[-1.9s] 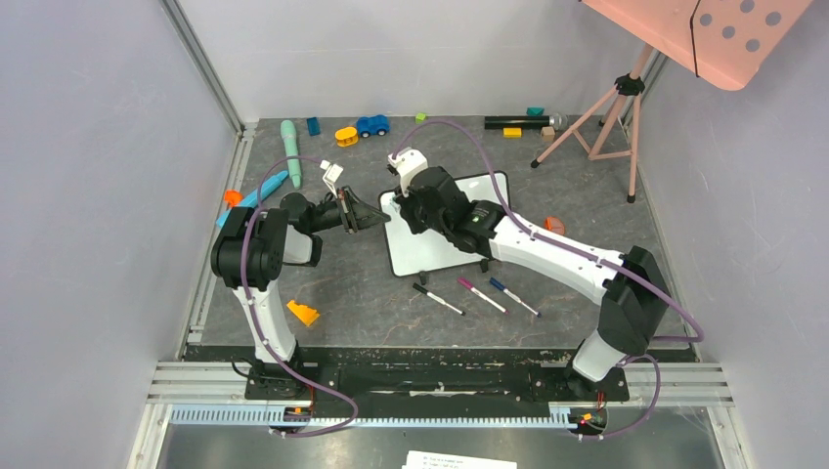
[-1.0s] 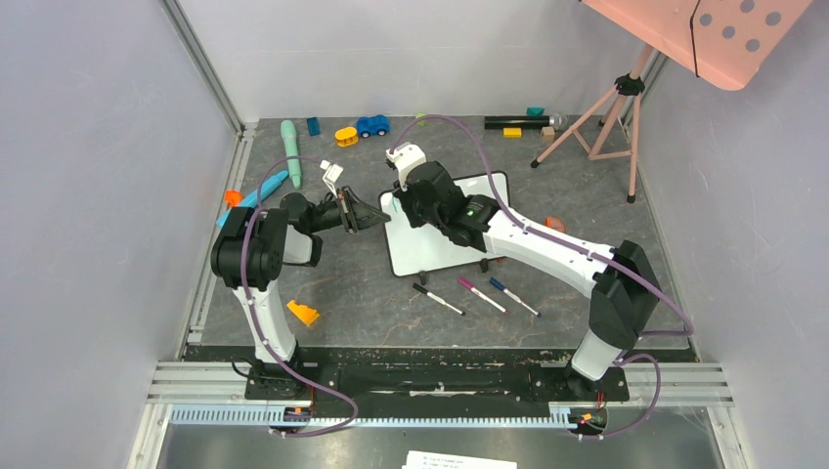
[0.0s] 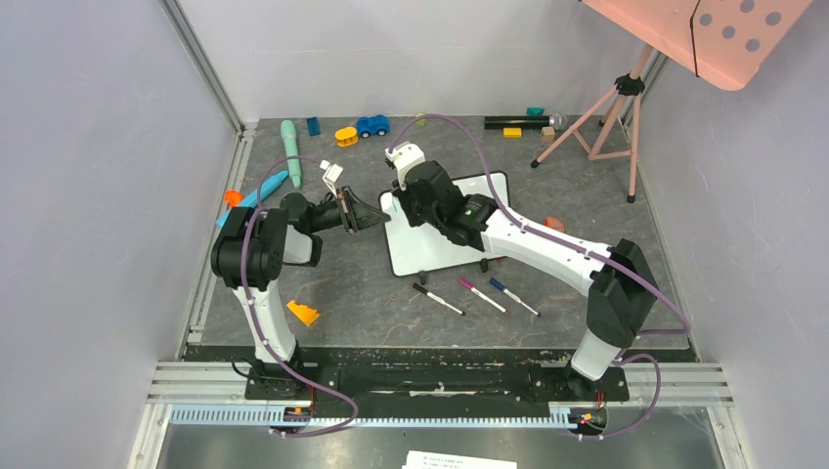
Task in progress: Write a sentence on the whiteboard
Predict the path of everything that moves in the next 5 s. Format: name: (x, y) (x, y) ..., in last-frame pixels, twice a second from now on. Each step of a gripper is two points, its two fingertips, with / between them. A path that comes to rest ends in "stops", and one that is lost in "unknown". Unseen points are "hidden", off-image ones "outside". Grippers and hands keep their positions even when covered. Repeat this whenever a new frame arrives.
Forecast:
green marker: (399, 194) (404, 194) (408, 197) (406, 200) (405, 201) (408, 200) (414, 203) (417, 208) (414, 209) (407, 208) (406, 205)
robot's right gripper: (406, 202)/(408, 202) (412, 203)/(414, 202) (415, 206)/(417, 205) (412, 212)/(414, 211) (410, 214)/(411, 213) (415, 210)/(416, 210) (422, 214)/(424, 213) (425, 220)/(426, 219) (421, 223)/(422, 222) (411, 220)/(412, 219) (408, 215)/(409, 214)

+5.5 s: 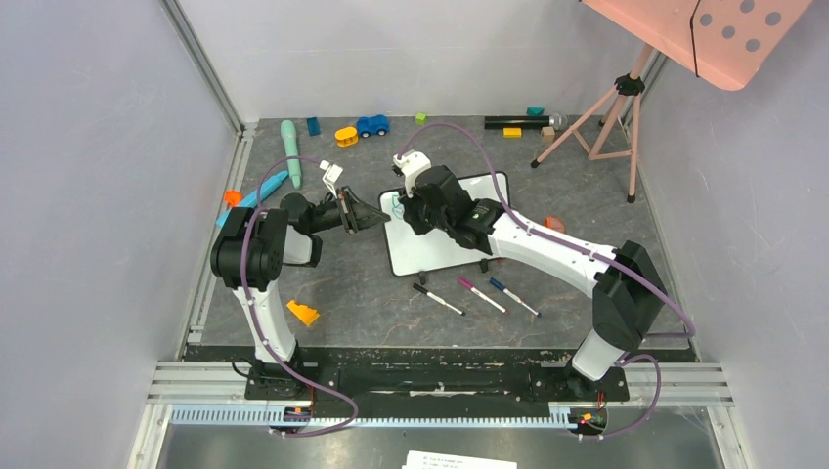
green marker: (404, 202) (412, 200) (419, 199) (426, 204) (432, 212) (438, 219) (435, 216) (427, 214) stops
robot's right gripper: (408, 214)/(410, 213) (412, 224)/(413, 224) (415, 212)/(417, 211) (433, 215)/(435, 214) (434, 211)/(435, 210) (436, 213)/(438, 212) (431, 214)/(432, 213) stops

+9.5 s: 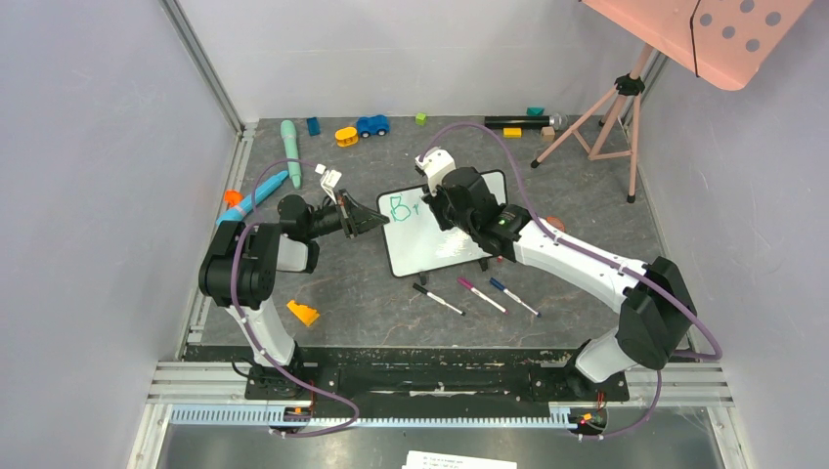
robot's right gripper: (435, 204)/(436, 203) (434, 204)/(436, 203) (435, 205)/(436, 204) (437, 207)/(438, 206) (439, 214)/(440, 213) (438, 216)/(439, 215) (438, 217)/(439, 216) (440, 224)/(441, 223) (440, 211)/(442, 210) stops

